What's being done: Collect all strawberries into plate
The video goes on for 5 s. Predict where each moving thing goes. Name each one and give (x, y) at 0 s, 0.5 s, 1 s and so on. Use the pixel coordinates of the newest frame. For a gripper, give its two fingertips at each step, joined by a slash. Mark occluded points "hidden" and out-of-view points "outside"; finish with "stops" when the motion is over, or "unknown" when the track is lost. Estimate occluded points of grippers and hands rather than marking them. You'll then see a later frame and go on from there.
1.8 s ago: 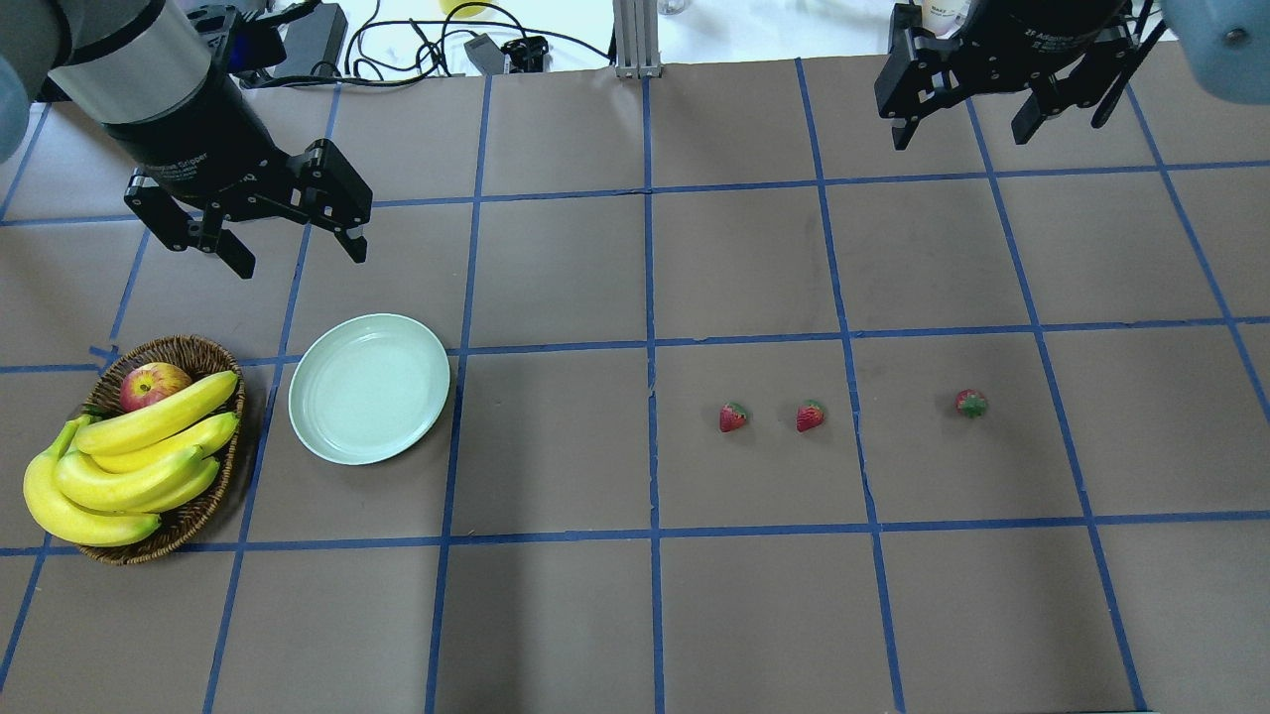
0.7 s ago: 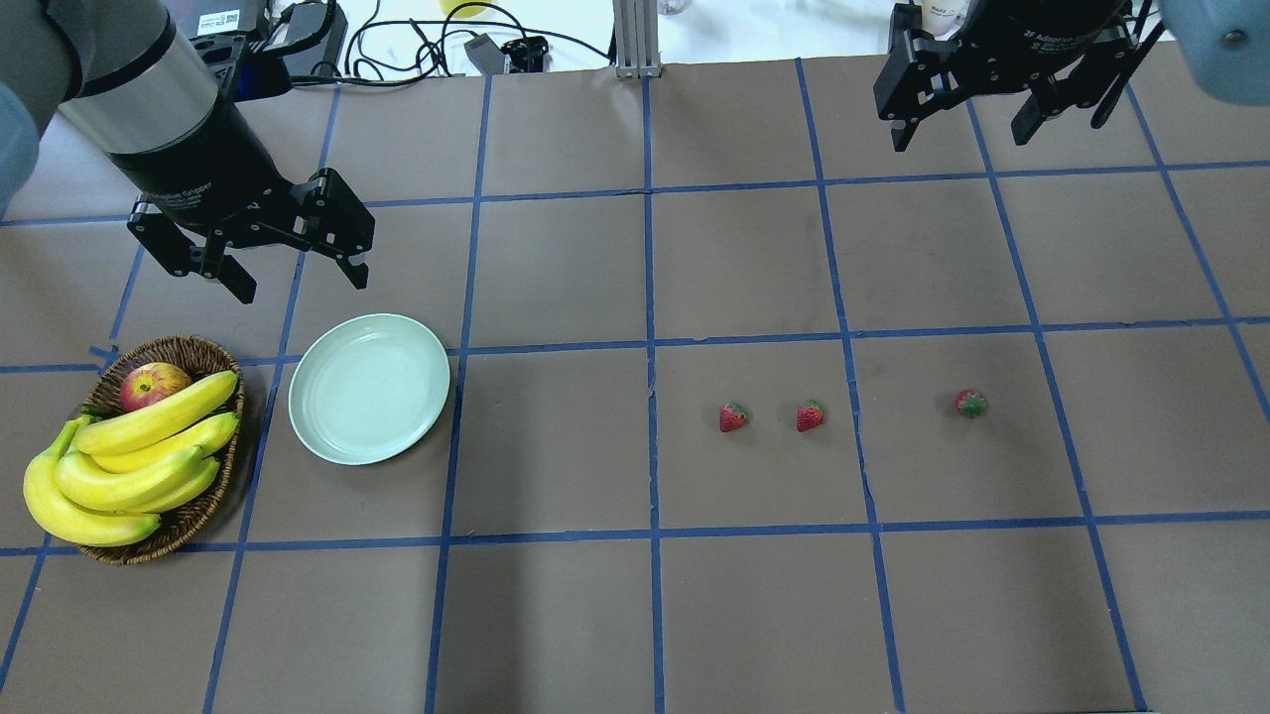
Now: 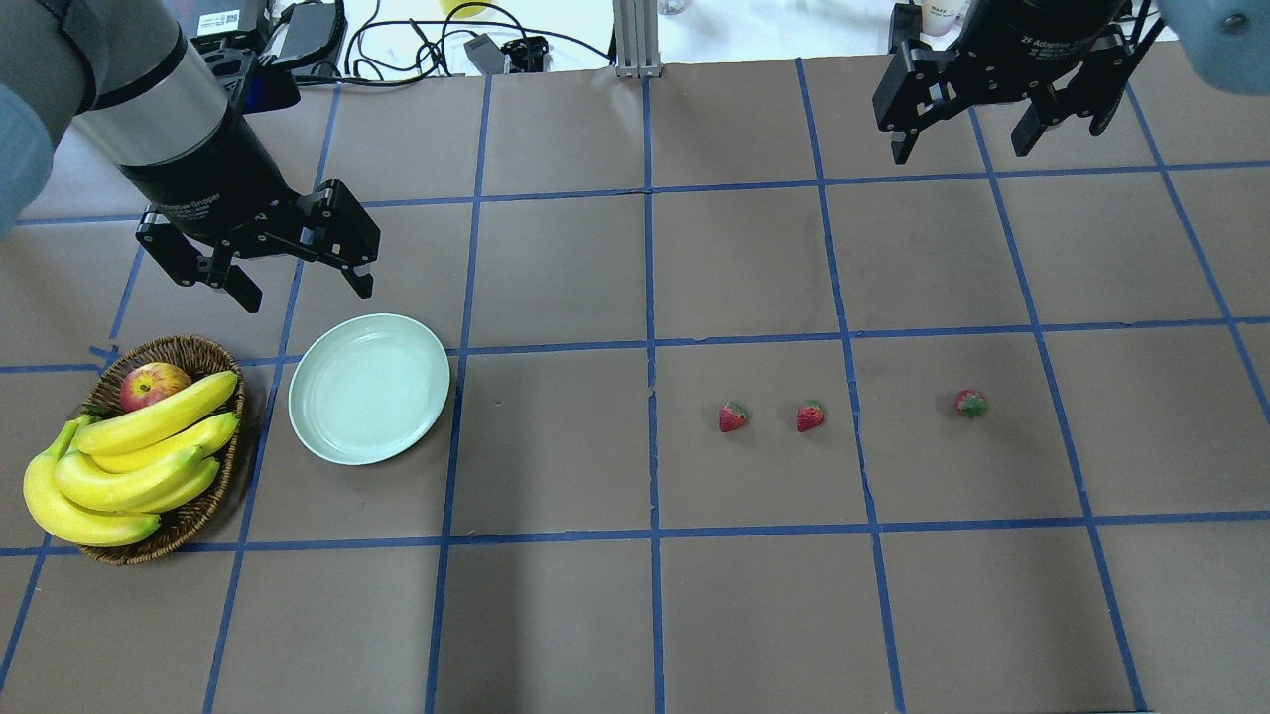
red strawberry: (732, 416) (732, 416) (732, 416) (732, 416) (732, 416) (732, 416) (732, 416) (716, 411) (642, 403) (579, 417) (553, 428)
robot's right gripper: (901, 155)/(1013, 148) (879, 179)/(985, 174) (767, 249)/(861, 253) (701, 357)/(781, 364) (703, 414)/(777, 422) (710, 420)/(764, 426) (706, 415)/(757, 420) (717, 411)/(742, 413) (628, 396)/(653, 402) (567, 414)/(590, 424) (556, 395)/(613, 421)

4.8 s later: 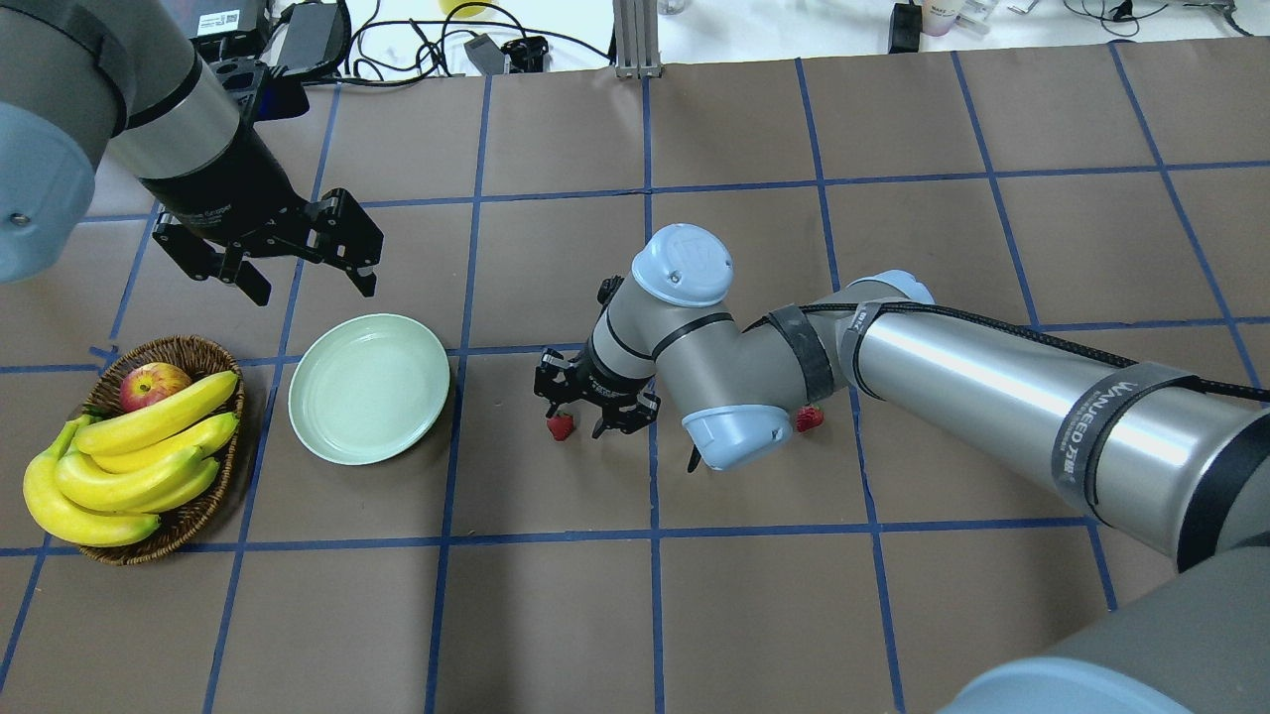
red strawberry: (560, 424) (545, 432) (530, 440) stops
red strawberry: (810, 416) (810, 416) (810, 416) (810, 416) (810, 416) (807, 416) (786, 408) (711, 397) (597, 411) (576, 423) (585, 426)
robot's left gripper: (272, 298)/(369, 289) (270, 323)/(367, 314) (232, 329)/(335, 325) (227, 322)/(332, 318) (244, 325)/(346, 317) stops
robot's right gripper: (557, 409)/(595, 427) (598, 377)/(669, 398) (737, 370)/(813, 376) (788, 419)/(862, 426) (779, 427)/(842, 435) (776, 419)/(833, 427) (792, 419)/(816, 422) (696, 400)/(719, 409) (579, 415)/(601, 428) (556, 407)/(609, 441) (606, 362)/(675, 390)

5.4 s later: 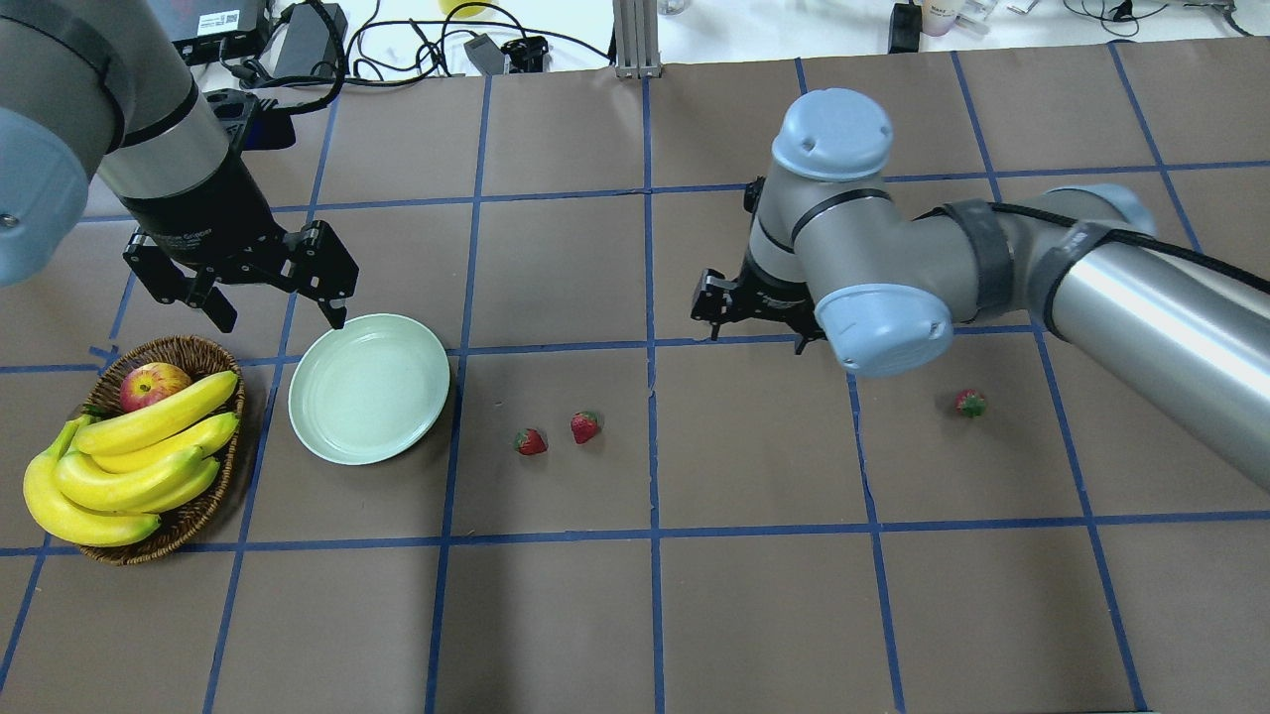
strawberry with green top: (970, 403) (970, 403) (970, 403) hidden (966, 405) (902, 395) (750, 387) (610, 371) (559, 379) (568, 400) (573, 407)
robot's right gripper: (719, 334)/(795, 348) (868, 357)/(946, 351) (929, 403)/(1002, 393) (931, 421)/(998, 409) (949, 409)/(980, 404) (921, 402)/(947, 400) (727, 386)/(753, 393) (584, 359)/(607, 371) (545, 375)/(568, 387) (538, 386)/(580, 408) (533, 352)/(600, 384)

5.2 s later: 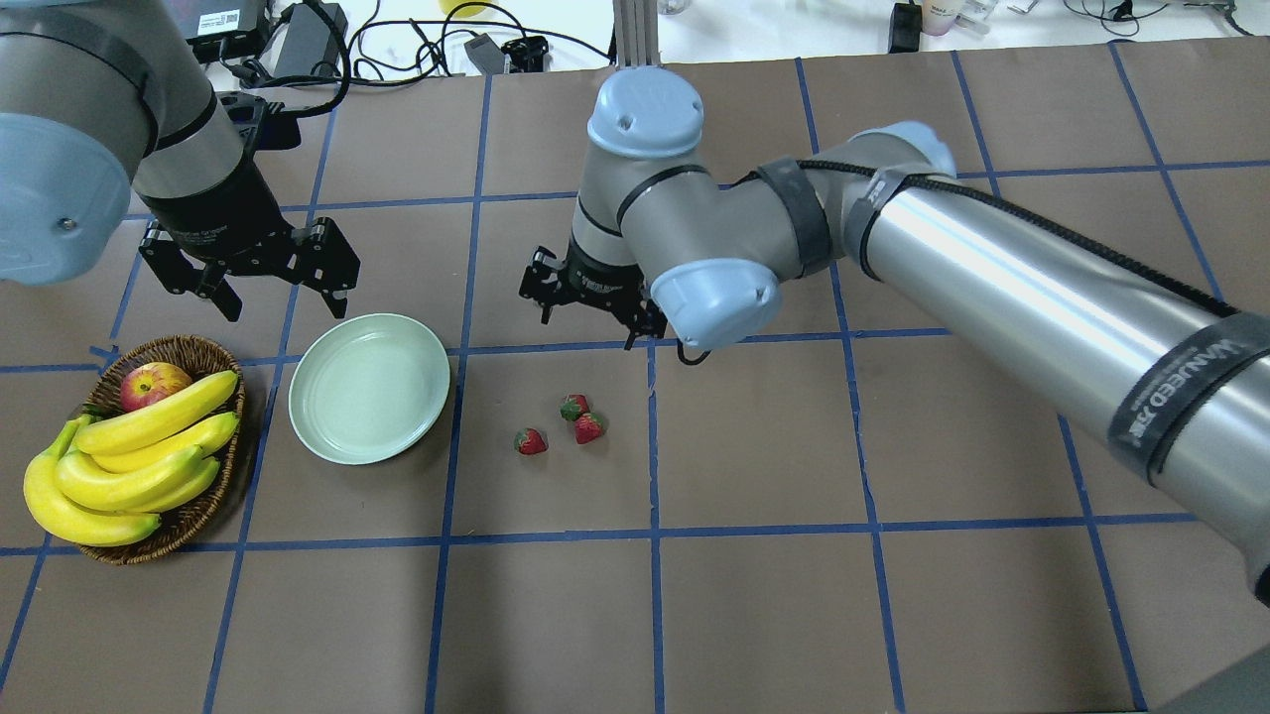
red strawberry: (589, 426) (589, 426) (589, 426) (589, 426) (589, 426) (589, 426) (589, 426) (586, 426) (577, 424) (568, 406) (553, 371)
strawberry with green top: (574, 407) (574, 407) (574, 407) (574, 407) (574, 407) (574, 407) (574, 407) (574, 407) hidden hidden (568, 371)
robot's left gripper: (242, 315)/(339, 311) (246, 316)/(343, 312) (257, 314)/(352, 309) (376, 309)/(456, 303) (459, 354)/(529, 349) (503, 382)/(569, 379) (526, 392)/(590, 397) (538, 412)/(600, 421) (544, 415)/(598, 423) (564, 403)/(587, 407) (553, 368)/(577, 371)
robot's right gripper: (551, 318)/(625, 344) (690, 204)/(782, 222) (833, 194)/(946, 194) (856, 146)/(971, 138) (857, 158)/(970, 145) (859, 162)/(972, 146) (862, 161)/(975, 146) (889, 148)/(1003, 137) (873, 149)/(984, 141) (875, 149)/(988, 142) (882, 155)/(997, 149)

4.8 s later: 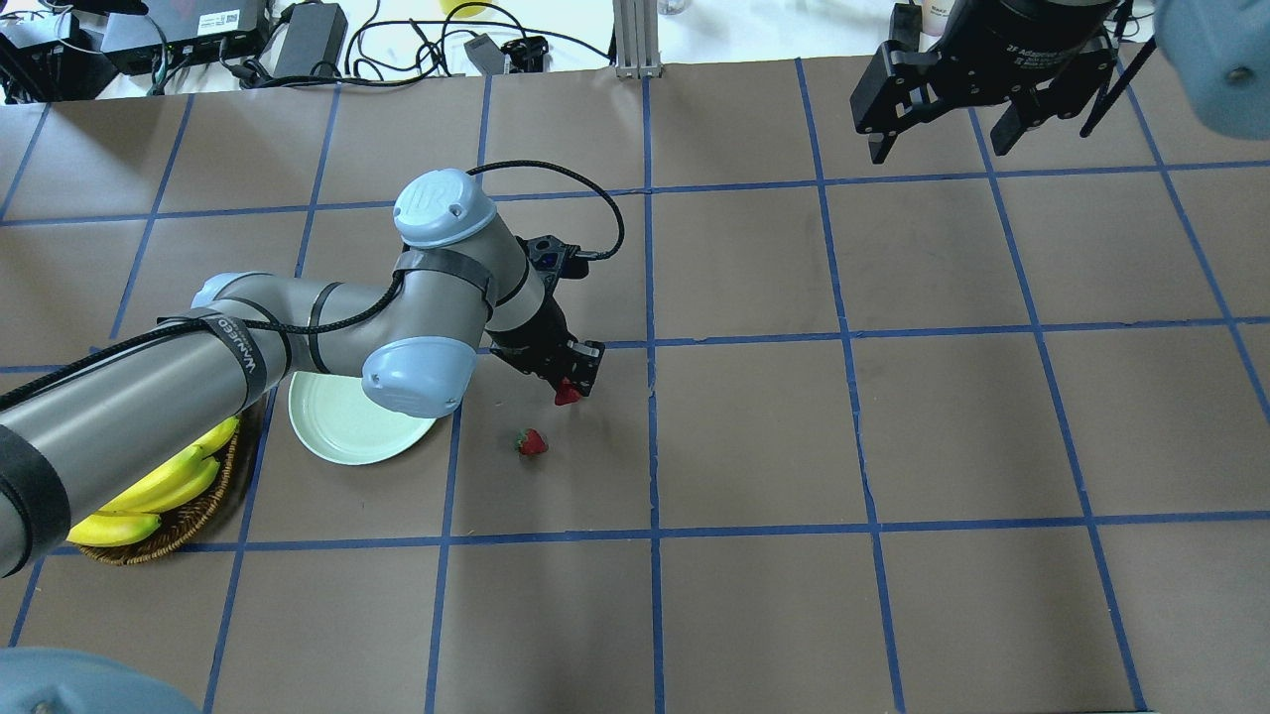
red strawberry: (568, 391) (499, 337) (392, 324) (336, 340) (333, 355) (331, 367) stops
robot's left gripper: (563, 385)/(586, 389) (498, 330)/(522, 333) (377, 311)/(401, 312) (324, 344)/(347, 346) (318, 345)/(352, 348) (299, 311)/(365, 315) (377, 300)/(446, 290) (477, 305)/(544, 288) (515, 347)/(577, 330) (527, 361)/(585, 344) (534, 377)/(588, 361)

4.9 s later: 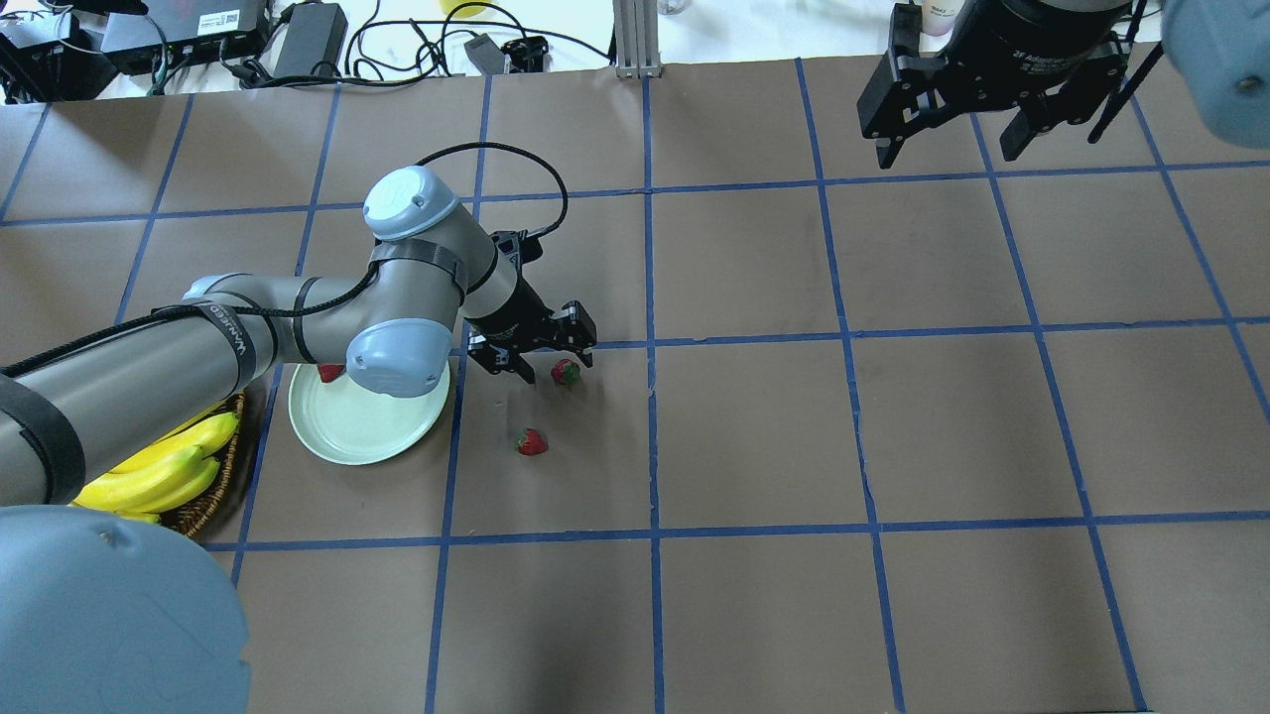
strawberry with green top: (568, 371) (560, 362) (497, 306) (406, 319) (343, 360) (340, 383) (338, 394) (337, 395) (337, 395) (337, 395) hidden
robot's left gripper: (533, 376)/(588, 360) (552, 369)/(578, 361) (501, 312)/(529, 304) (368, 302)/(398, 298) (326, 367)/(356, 363) (314, 387)/(360, 380) (359, 360)/(426, 333) (469, 375)/(536, 341) (504, 413)/(571, 382) (503, 441)/(570, 413) (506, 457)/(568, 432)

